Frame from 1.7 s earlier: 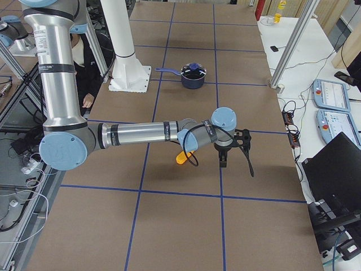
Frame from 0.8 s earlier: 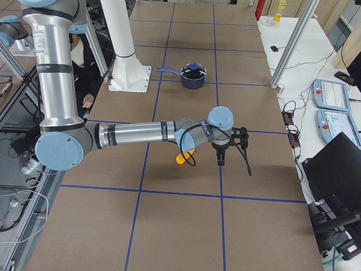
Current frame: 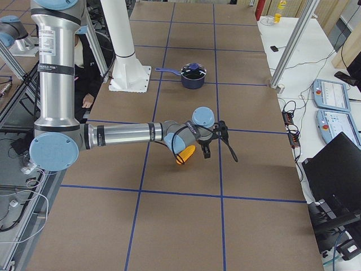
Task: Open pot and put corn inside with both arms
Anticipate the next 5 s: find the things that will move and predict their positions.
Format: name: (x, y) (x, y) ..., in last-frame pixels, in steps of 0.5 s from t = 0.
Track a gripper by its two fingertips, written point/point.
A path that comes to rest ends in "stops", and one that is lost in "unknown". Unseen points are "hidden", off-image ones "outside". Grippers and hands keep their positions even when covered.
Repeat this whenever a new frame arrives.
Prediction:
yellow corn cob: (186, 155) (186, 155) (186, 155) (186, 155) (186, 155) (186, 155) (186, 155) (186, 155) (186, 155) (192, 149) (198, 143)
robot's left gripper: outside (221, 2)/(221, 4) (215, 7)/(216, 11) (207, 22)/(208, 28) (205, 30)/(205, 36) (208, 34)/(209, 40) (209, 36)/(210, 42) (209, 36)/(211, 42) (210, 40)/(212, 46) (208, 42)/(210, 48) (202, 49)/(203, 55)
robot's right gripper: (202, 138)/(206, 154) (187, 136)/(193, 150) (184, 137)/(191, 150) (188, 136)/(197, 149) (189, 141)/(198, 153) (188, 143)/(198, 154) (186, 146)/(196, 156) (183, 150)/(192, 159) (184, 152)/(189, 157) (185, 149)/(189, 154) (196, 140)/(201, 145)

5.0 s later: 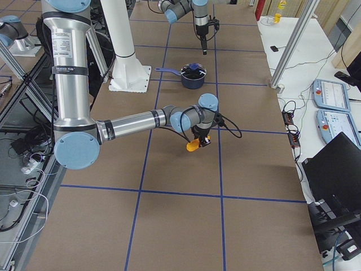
yellow corn cob: (198, 143) (203, 141) (208, 138) (209, 138) (209, 138) (209, 138) (209, 138) (209, 138) (209, 138) (210, 137) (212, 126)
glass lid with blue knob: (193, 70) (193, 70) (193, 70) (193, 70) (193, 70) (193, 70) (193, 70) (193, 70) (193, 70) (193, 68) (195, 60)
robot's left gripper: (203, 48)/(204, 55) (199, 55)/(200, 62) (198, 57)/(199, 65) (197, 61)/(198, 68) (195, 62)/(196, 70) (194, 63)/(195, 71) (194, 65)/(194, 71) (194, 65)/(194, 71) (194, 65)/(194, 71) (194, 64)/(194, 69) (195, 58)/(195, 63)
robot's right gripper: (195, 141)/(199, 146) (204, 135)/(208, 141) (207, 134)/(210, 140) (207, 134)/(211, 140) (207, 134)/(211, 141) (207, 134)/(211, 140) (207, 134)/(211, 141) (207, 134)/(211, 140) (207, 134)/(211, 141) (207, 134)/(211, 140) (211, 128)/(215, 134)

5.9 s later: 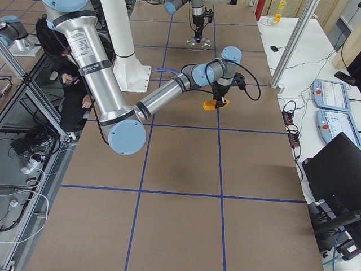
yellow corn cob: (216, 104) (208, 92) (199, 79) (194, 71) (193, 69) (193, 70) (194, 71) (195, 72) (194, 73) (193, 76) (192, 76)
glass lid with blue knob: (199, 43) (201, 38) (203, 34) stops
robot's left gripper: (200, 38)/(198, 43) (203, 29)/(201, 33) (205, 27)/(202, 30) (202, 27)/(199, 29) stops
robot's right gripper: (214, 101)/(216, 107) (205, 85)/(206, 91) (197, 76)/(198, 80) (193, 68)/(193, 73) (192, 67)/(192, 71) (193, 68)/(193, 72) (194, 70)/(194, 74) (194, 71)/(194, 75) (195, 70)/(195, 75) (195, 66)/(195, 75) (195, 66)/(195, 75)

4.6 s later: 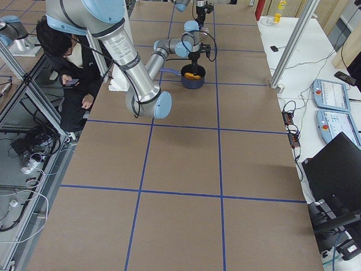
robot's left gripper: (201, 27)/(198, 30) (201, 27)/(198, 30) (202, 27)/(199, 30) (202, 27)/(199, 30) (203, 27)/(200, 31) (203, 27)/(200, 31) (205, 27)/(201, 30) (210, 17)/(206, 20) (219, 0)/(214, 4) outside outside
robot's right gripper: (195, 66)/(195, 75) (195, 66)/(195, 75) (195, 66)/(195, 75) (195, 66)/(195, 75) (195, 66)/(195, 75) (196, 65)/(196, 75) (204, 69)/(204, 78) (218, 84)/(221, 95) (232, 107)/(236, 120) (236, 128)/(241, 144) (230, 143)/(233, 162)

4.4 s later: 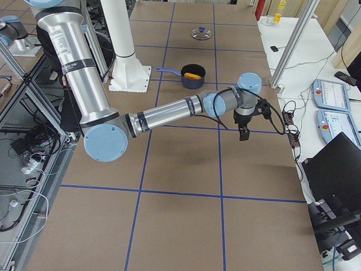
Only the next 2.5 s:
robot's right gripper: (237, 124)/(241, 140) (231, 142)/(234, 161) (227, 147)/(229, 166) (225, 150)/(227, 169) stops

